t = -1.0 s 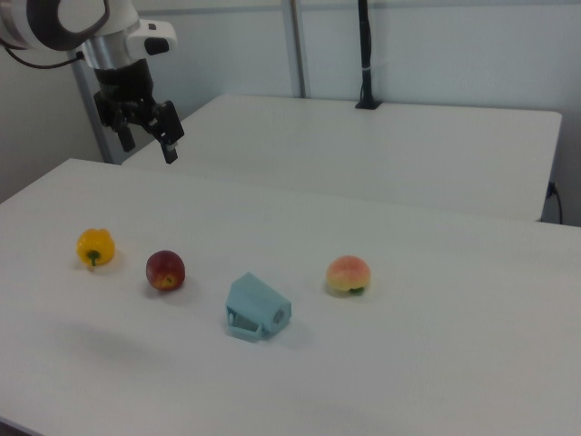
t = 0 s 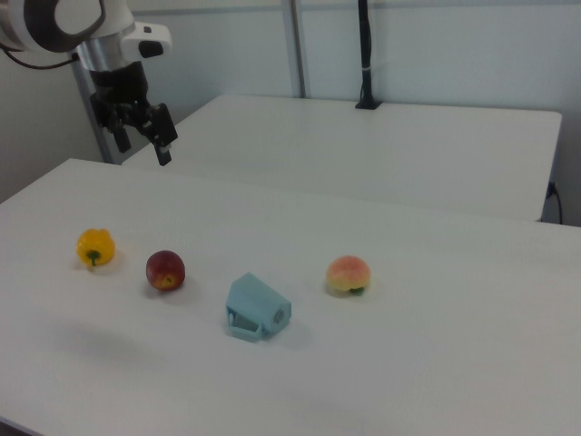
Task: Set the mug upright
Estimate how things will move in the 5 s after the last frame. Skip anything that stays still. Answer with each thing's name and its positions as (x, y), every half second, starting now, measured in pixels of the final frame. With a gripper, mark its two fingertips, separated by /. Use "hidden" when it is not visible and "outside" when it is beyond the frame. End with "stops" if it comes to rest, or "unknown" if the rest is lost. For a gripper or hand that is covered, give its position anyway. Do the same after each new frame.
light blue mug: (257, 307) (257, 307) (257, 307) (257, 307) (257, 307) (257, 307) (256, 308) (255, 308) (248, 297) (223, 248) (207, 218)
black robot gripper: (125, 151)/(164, 163) (146, 180)/(180, 188) (167, 208)/(195, 212) (189, 237)/(212, 237) (215, 260)/(241, 262) (241, 284)/(270, 287) (253, 294)/(273, 296) (262, 301)/(272, 302) (255, 292)/(264, 295) (232, 248)/(241, 251) (218, 222)/(226, 224)

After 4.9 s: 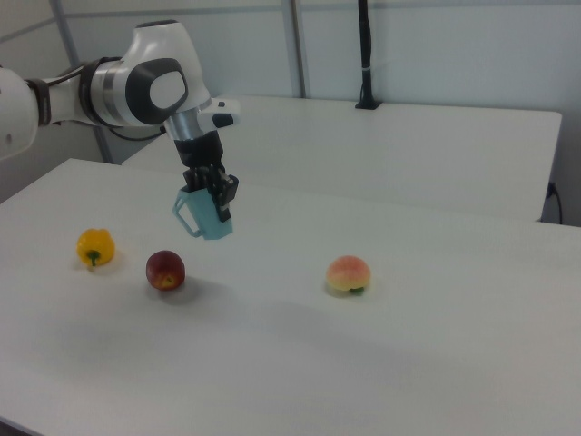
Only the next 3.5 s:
light blue mug: (205, 213) (212, 229) (217, 241) (219, 248) (221, 256) stops
black robot gripper: (216, 217)/(224, 220) (224, 233)/(232, 235) (227, 240)/(239, 242) (220, 231)/(246, 234) (213, 221)/(252, 225) (185, 187)/(229, 198) (143, 139)/(184, 160) (131, 142)/(174, 158)

